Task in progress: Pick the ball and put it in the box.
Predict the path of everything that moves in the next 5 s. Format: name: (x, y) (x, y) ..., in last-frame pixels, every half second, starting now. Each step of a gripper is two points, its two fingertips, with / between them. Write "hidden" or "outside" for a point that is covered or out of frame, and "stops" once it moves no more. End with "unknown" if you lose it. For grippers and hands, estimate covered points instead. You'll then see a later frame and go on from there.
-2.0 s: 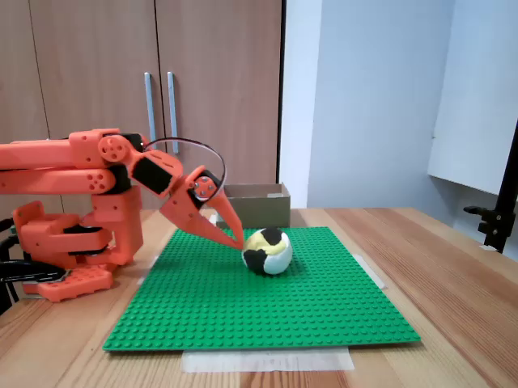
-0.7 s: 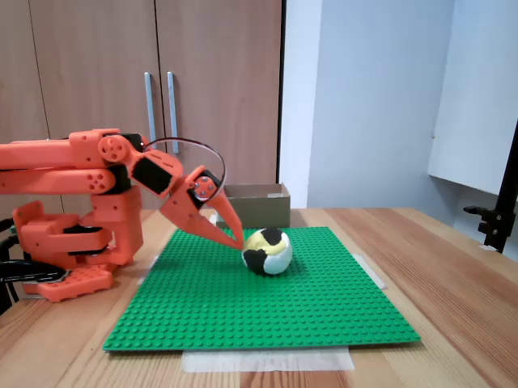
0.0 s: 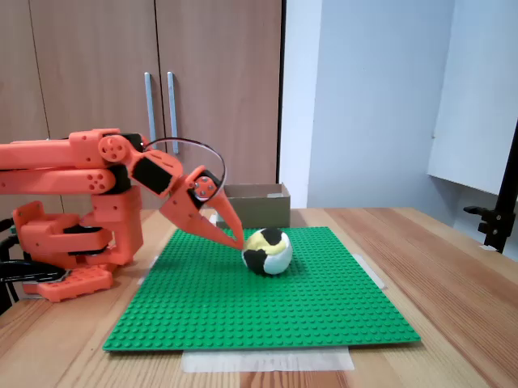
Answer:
gripper: (237, 265)/(237, 265) (237, 265)/(237, 265) (237, 265)/(237, 265) (237, 265)/(237, 265) (237, 264)/(237, 264) (241, 245)/(241, 245) (258, 211)/(258, 211) (271, 199)/(271, 199) (264, 219)/(286, 216) (255, 227)/(313, 225) (248, 239)/(308, 240)

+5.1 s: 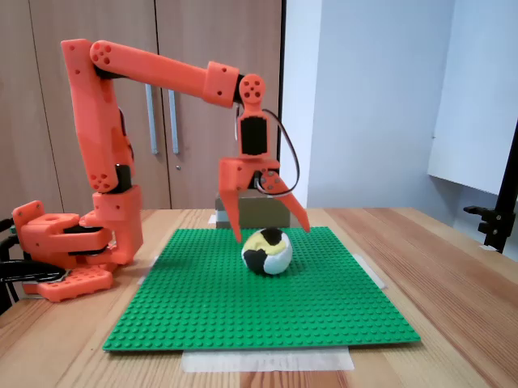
black, white and yellow ball: (267, 251) (267, 252) (267, 252) (267, 252) (268, 252) (268, 251) (268, 249) (269, 247) (278, 234) (299, 205) (299, 174)
gripper: (247, 242)/(306, 243) (247, 250)/(304, 250) (249, 255)/(293, 254) (253, 258)/(290, 257) (258, 259)/(291, 257) (262, 259)/(272, 258) (263, 258)/(269, 258) (262, 257)/(268, 257) (277, 243)/(282, 242) (299, 210)/(304, 209) (301, 175)/(305, 172)

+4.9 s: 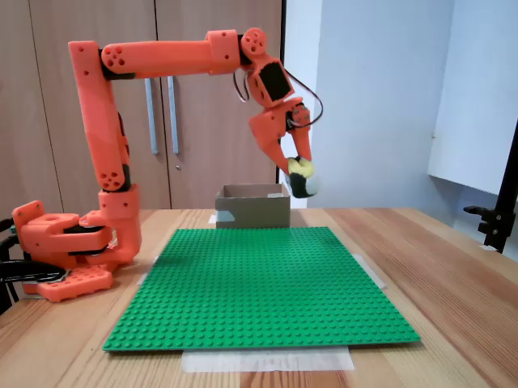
black, white and yellow ball: (302, 178) (288, 158) (269, 152) (258, 158) (256, 166) (255, 175) (255, 187) (256, 199) (256, 206) stops
gripper: (302, 182)/(306, 179) (289, 158)/(292, 155) (266, 149)/(269, 146) (258, 157)/(260, 155) (253, 170)/(255, 168) (254, 174)/(258, 170) (255, 174)/(264, 166) (253, 175)/(265, 166) (250, 168)/(261, 157) (248, 162)/(255, 155) (259, 152)/(259, 152)

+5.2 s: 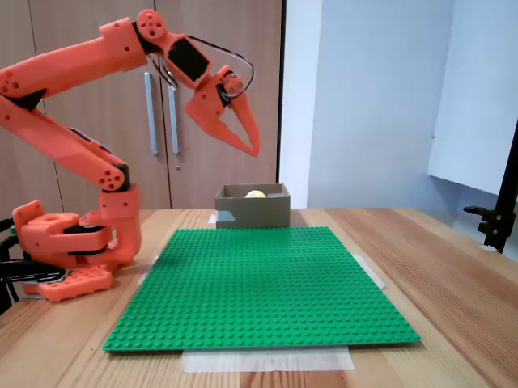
gripper: (262, 152)/(262, 152) (254, 171)/(254, 171) (245, 209)/(245, 209) (237, 236)/(237, 236) (237, 251)/(237, 251) (231, 264)/(231, 264) stops

